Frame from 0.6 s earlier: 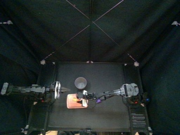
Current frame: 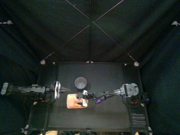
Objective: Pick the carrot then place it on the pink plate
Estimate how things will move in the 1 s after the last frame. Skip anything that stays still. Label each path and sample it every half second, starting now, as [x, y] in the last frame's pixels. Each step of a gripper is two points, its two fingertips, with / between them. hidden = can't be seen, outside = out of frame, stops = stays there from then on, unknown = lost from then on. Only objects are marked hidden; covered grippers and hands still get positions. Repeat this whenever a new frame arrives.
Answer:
right gripper: [77, 96]/[77, 104] [87, 86]/[87, 94] [101, 86]/[101, 94]

